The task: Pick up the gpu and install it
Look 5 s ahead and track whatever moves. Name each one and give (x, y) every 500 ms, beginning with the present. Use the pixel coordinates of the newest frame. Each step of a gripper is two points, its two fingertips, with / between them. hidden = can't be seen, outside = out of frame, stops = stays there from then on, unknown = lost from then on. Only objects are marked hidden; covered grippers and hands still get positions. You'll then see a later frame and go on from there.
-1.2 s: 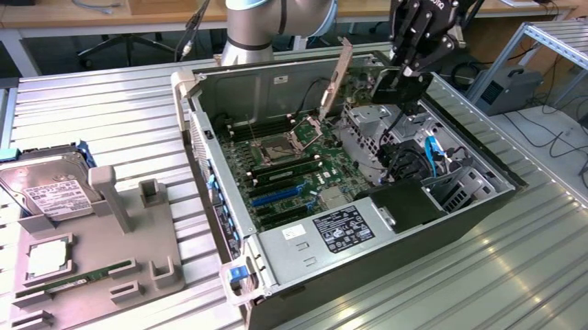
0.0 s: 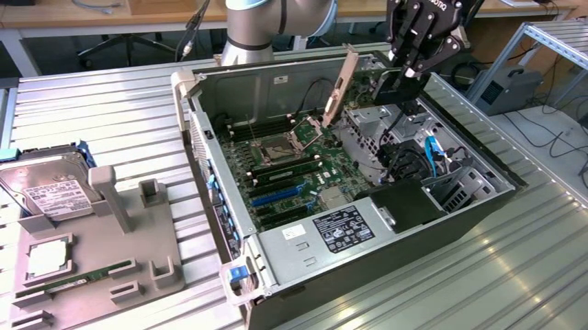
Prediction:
graphics card with metal bracket: (378, 86) (377, 88) (376, 89) (376, 91) (375, 92) (370, 97) (362, 105) (360, 107) (359, 108) (356, 109) (351, 112)
gripper: (393, 75)/(400, 83) (393, 75)/(400, 83) (393, 76)/(401, 83) (392, 77)/(400, 84) (390, 79)/(398, 87) (389, 81)/(397, 89) (381, 89)/(388, 96) (376, 94)/(383, 102) (376, 94)/(382, 102) (371, 95)/(378, 103) (367, 98)/(374, 106)

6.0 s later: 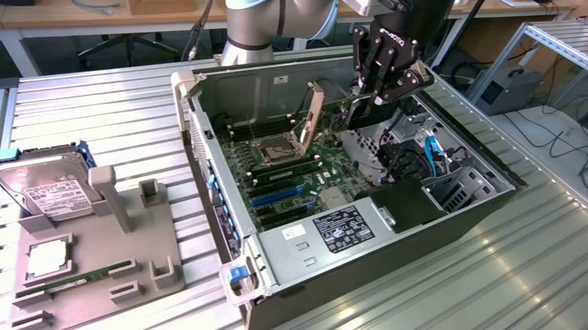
graphics card with metal bracket: (349, 115) (349, 115) (347, 115) (343, 115) (342, 114) (341, 115) (340, 119) (338, 122) (336, 126) (334, 128) (332, 129)
gripper: (365, 101)/(371, 108) (365, 101)/(371, 108) (362, 101)/(369, 109) (360, 102)/(367, 110) (360, 102)/(366, 110) (359, 103)/(365, 111) (357, 108)/(363, 116) (357, 109)/(362, 116) (353, 112)/(359, 119) (351, 113)/(356, 121) (348, 115)/(354, 123)

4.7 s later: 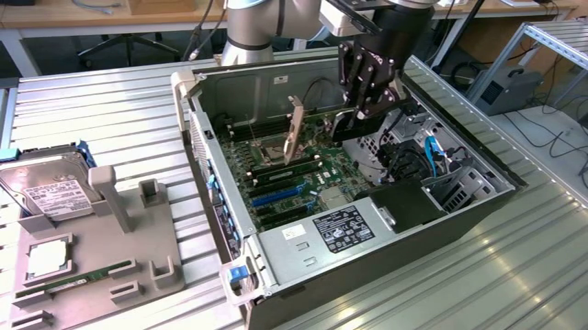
graphics card with metal bracket: (333, 128) (331, 129) (330, 130) (330, 131) (329, 132) (328, 134) (325, 138) (323, 139) (321, 140) (319, 141) (316, 143)
gripper: (349, 114)/(355, 122) (348, 115)/(353, 123) (347, 117)/(352, 125) (346, 117)/(352, 125) (346, 118)/(351, 126) (345, 118)/(350, 126) (342, 123)/(347, 131) (340, 125)/(346, 133) (339, 126)/(345, 134) (335, 127)/(340, 135) (330, 130)/(336, 138)

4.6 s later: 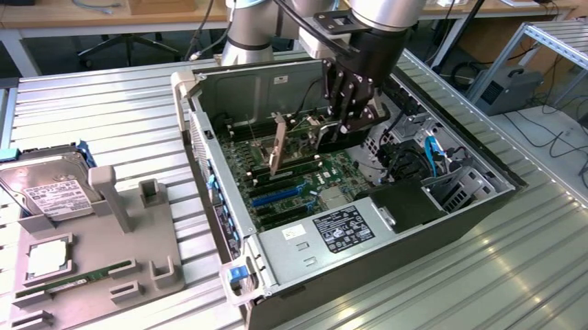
graphics card with metal bracket: (319, 141) (316, 144) (313, 146) (311, 150) (310, 154) (308, 158) (306, 162) (302, 166) (296, 170) (291, 173) (285, 176)
gripper: (334, 127)/(339, 135) (330, 131)/(335, 139) (328, 133)/(333, 141) (327, 135)/(333, 143) (325, 141)/(330, 149) (322, 146)/(327, 154) (321, 149)/(326, 157) (317, 148)/(322, 156) (313, 155)/(317, 162) (306, 158)/(311, 166) (299, 164)/(303, 172)

